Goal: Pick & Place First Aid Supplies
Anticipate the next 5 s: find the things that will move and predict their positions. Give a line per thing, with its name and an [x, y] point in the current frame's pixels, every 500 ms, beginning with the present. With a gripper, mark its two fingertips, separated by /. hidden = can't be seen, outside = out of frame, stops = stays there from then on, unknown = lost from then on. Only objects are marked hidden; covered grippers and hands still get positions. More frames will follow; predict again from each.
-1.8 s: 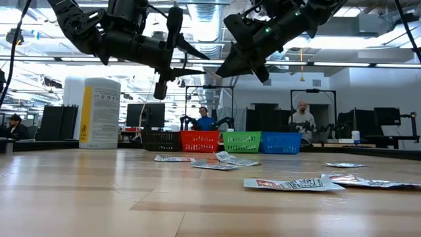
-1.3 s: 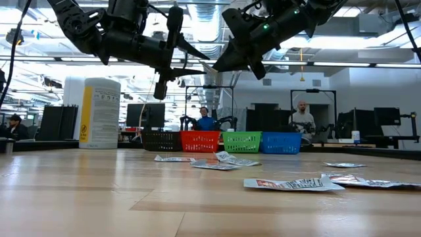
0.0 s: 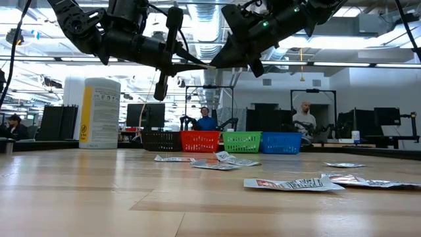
thin wrapped bandage: [205, 66] [208, 67] [199, 73] [182, 92] [168, 107] hidden hidden hidden hidden hidden hidden
robot's left gripper: [207, 67]/[207, 67] [207, 67]/[207, 67] [200, 76]/[200, 75] [170, 104]/[170, 103] [167, 107]/[168, 106] [171, 109]/[174, 107] [183, 114]/[184, 111] [185, 110]/[186, 108] stops
robot's right gripper: [211, 66]/[211, 67] [210, 66]/[215, 72] [226, 85]/[233, 93] [229, 81]/[236, 90] [231, 84]/[238, 91] [239, 92]/[246, 97] [302, 117]/[300, 120] [349, 146]/[340, 145] [347, 163]/[340, 160] [351, 171]/[345, 167] [349, 170]/[346, 169]

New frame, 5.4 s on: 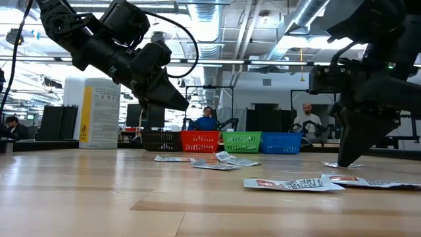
small white first aid packet: [343, 165] [341, 165] [341, 165] [348, 165] [356, 165] [363, 164] [365, 161] [364, 162] [304, 120] [268, 94] hidden
robot's left gripper: [186, 108]/[187, 106] [186, 108]/[187, 106] [186, 108]/[187, 106] [178, 117]/[179, 115] [180, 115]/[181, 113] [181, 113]/[182, 111] [180, 114]/[181, 112] [180, 114]/[181, 112] [181, 112]/[182, 110] [188, 101]/[189, 97] [198, 63]/[198, 57]
robot's right gripper: [342, 167]/[342, 167] [317, 142]/[317, 142] [312, 144]/[308, 143] [330, 189]/[319, 182] [293, 121]/[291, 122] [336, 125]/[331, 126] [362, 177]/[353, 174] [360, 181]/[358, 180] [324, 150]/[324, 150] [222, 60]/[222, 60] outside

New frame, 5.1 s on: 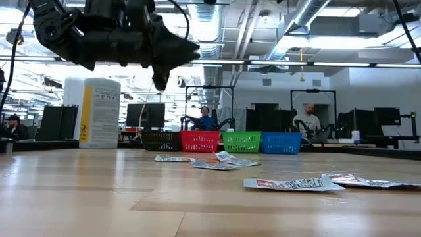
robot's left gripper: [199, 57]/[199, 50] outside outside outside outside stops

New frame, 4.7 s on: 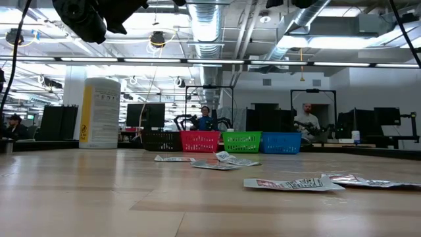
robot's left gripper: outside outside outside outside outside outside outside outside outside outside [212, 0]/outside
robot's right gripper: outside outside outside outside outside outside outside outside outside outside outside/[206, 3]

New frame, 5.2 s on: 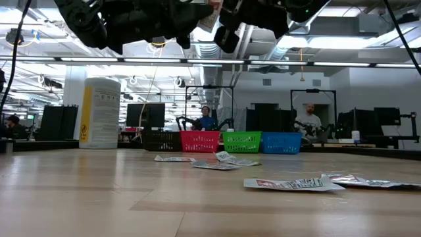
small white first aid packet: [210, 14] [205, 33] [193, 68] [177, 100] [174, 114] hidden hidden hidden hidden hidden hidden
robot's left gripper: [212, 7]/[212, 7] [208, 25]/[208, 24] [197, 73]/[197, 72] [173, 99]/[173, 99] [171, 114]/[172, 113] [168, 121]/[172, 119] [177, 116]/[181, 111] [189, 100]/[191, 93] [193, 93]/[195, 86] stops
robot's right gripper: outside/[206, 9] [214, 27]/[212, 37] [237, 97]/[239, 103] [259, 137]/[264, 140] [260, 134]/[266, 136] [261, 134]/[267, 136] [264, 130]/[269, 132] [358, 139]/[348, 142] [415, 157]/[394, 159] outside/[402, 205] outside/[419, 213]

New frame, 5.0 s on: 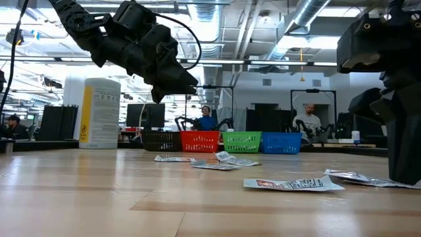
white and red foil packet: [346, 175] [346, 176] [339, 174] [339, 172] [340, 173] [338, 174] [318, 173] [288, 171] [270, 169] stops
flat printed first aid packet: [385, 184] [383, 184] [380, 181] [377, 180] [376, 178] [372, 176] [341, 152] [291, 115] [253, 88] [234, 77] [215, 65]
robot's left gripper: [195, 91]/[196, 84] [195, 91]/[196, 84] [195, 91]/[196, 84] [195, 91]/[196, 84] [195, 91]/[196, 84] [195, 91]/[196, 84] [195, 91]/[196, 84] [194, 92]/[196, 84] [202, 76]/[205, 64] [205, 66]/[207, 53] [206, 64]/[208, 51]
robot's right gripper: outside/[419, 213] outside outside/[391, 203] [420, 215]/[389, 200] [408, 208]/[407, 208] [409, 200]/[407, 199] [369, 170]/[369, 170] [304, 130]/[304, 130] [267, 86]/[267, 86] [233, 65]/[233, 65] [228, 65]/[228, 65]

